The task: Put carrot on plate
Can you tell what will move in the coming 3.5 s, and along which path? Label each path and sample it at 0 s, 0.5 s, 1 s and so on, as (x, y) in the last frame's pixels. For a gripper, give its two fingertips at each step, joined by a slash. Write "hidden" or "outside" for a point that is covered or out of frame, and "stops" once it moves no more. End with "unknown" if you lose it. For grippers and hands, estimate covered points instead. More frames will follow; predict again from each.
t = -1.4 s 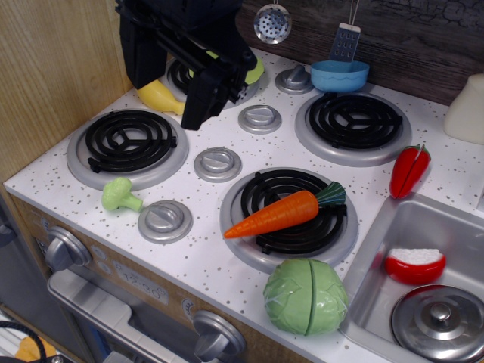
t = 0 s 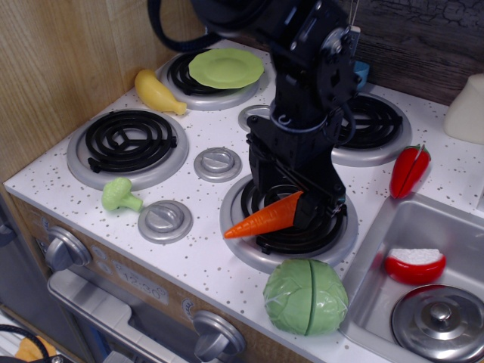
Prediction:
orange toy carrot: (288, 211) (286, 209) (280, 195) (228, 118) (203, 71) (210, 59) (216, 58) (226, 70)
black robot gripper: (263, 192)/(302, 226) (252, 208)/(289, 235) (248, 210)/(275, 228) (199, 126)/(220, 143) (177, 78)/(189, 93) (180, 68)/(187, 85) (182, 62)/(183, 86) (188, 56)/(182, 86)

